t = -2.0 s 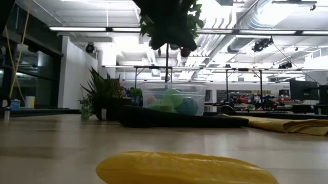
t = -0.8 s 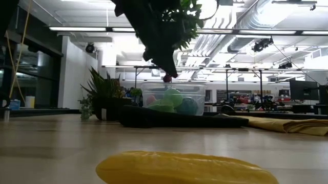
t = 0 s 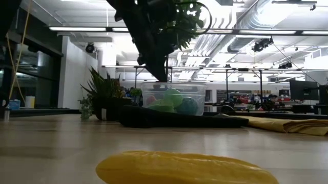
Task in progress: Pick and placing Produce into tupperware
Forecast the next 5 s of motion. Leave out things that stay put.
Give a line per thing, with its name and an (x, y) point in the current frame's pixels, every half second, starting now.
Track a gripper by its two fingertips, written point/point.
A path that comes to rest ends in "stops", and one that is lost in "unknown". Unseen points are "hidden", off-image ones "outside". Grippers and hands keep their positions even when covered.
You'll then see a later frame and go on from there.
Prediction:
robot's left gripper: (165, 80)/(165, 80) (166, 80)/(166, 80) (168, 75)/(169, 74) (173, 46)/(173, 46) outside outside outside outside outside outside outside

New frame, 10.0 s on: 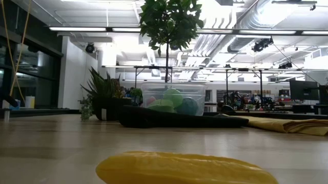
small red fruit: hidden hidden hidden (85, 53) (124, 56) (157, 62) (163, 68) (164, 72) (161, 77) (159, 82) (156, 85)
robot's left gripper: outside outside outside (30, 52)/(19, 47) (128, 50)/(127, 46) (153, 63)/(154, 61) (166, 65)/(168, 64) (163, 71)/(165, 71) (162, 73)/(163, 73) (158, 81)/(158, 82) (155, 84)/(156, 84)

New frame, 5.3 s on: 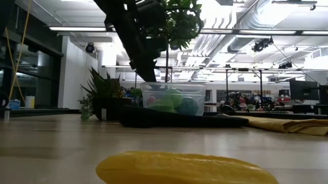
robot's left gripper: (155, 84)/(155, 84) (156, 84)/(157, 84) (159, 83)/(160, 82) (161, 81)/(162, 80) (184, 41)/(185, 40) outside outside outside outside outside outside

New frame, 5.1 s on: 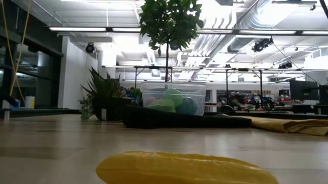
yellow toy corn: (186, 172) (186, 172) (186, 172) (179, 171) (172, 169) (165, 168) (113, 114) (96, 21) hidden hidden hidden
robot's right gripper: outside outside (194, 30)/(195, 78) (198, 140)/(190, 153) outside/(192, 177) (175, 173)/(178, 171) (126, 129)/(130, 131) (90, 5)/(94, 10) outside outside outside

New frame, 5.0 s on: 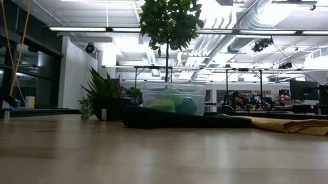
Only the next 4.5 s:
yellow toy corn: hidden (256, 16) (246, 40) (220, 45) (213, 43) (194, 52) (186, 60) (182, 68) (184, 75) (188, 79)
robot's left gripper: outside outside outside outside (128, 1)/outside (104, 10)/(104, 7) (89, 30)/(89, 27) stops
robot's right gripper: outside (266, 16)/(266, 17) (250, 43)/(250, 44) (221, 47)/(221, 48) (215, 45)/(215, 46) (196, 53)/(197, 54) (183, 66)/(184, 67) (182, 71)/(183, 72) (183, 76)/(184, 77) (191, 83)/(192, 84)

